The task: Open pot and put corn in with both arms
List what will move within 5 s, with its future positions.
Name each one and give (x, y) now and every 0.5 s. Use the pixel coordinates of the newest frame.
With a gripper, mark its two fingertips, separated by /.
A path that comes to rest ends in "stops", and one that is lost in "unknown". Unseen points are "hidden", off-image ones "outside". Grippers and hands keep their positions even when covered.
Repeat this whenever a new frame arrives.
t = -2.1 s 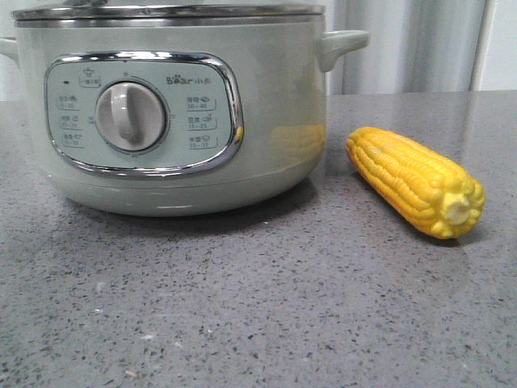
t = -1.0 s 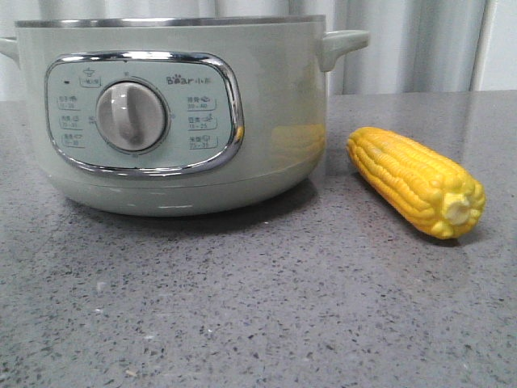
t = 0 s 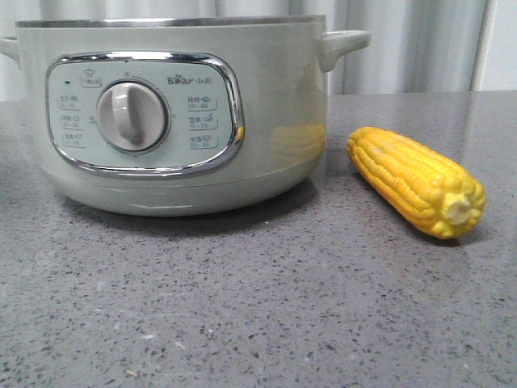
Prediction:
glass pot lid: hidden hidden (15, 149) (16, 157) (18, 170) stops
right gripper: outside outside outside outside outside outside outside (501, 79)/(515, 93) (408, 124)/(478, 138) (397, 174)/(469, 176) (406, 191)/(469, 177)

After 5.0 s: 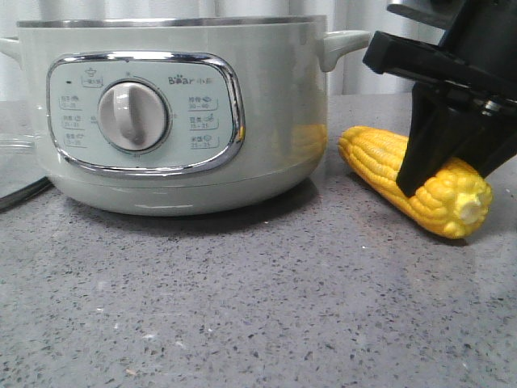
yellow corn cob: (415, 180) (486, 94) hidden hidden hidden hidden hidden hidden hidden hidden hidden
right gripper: (406, 191)/(469, 177) (499, 109)/(515, 101) outside outside outside outside outside outside outside outside outside

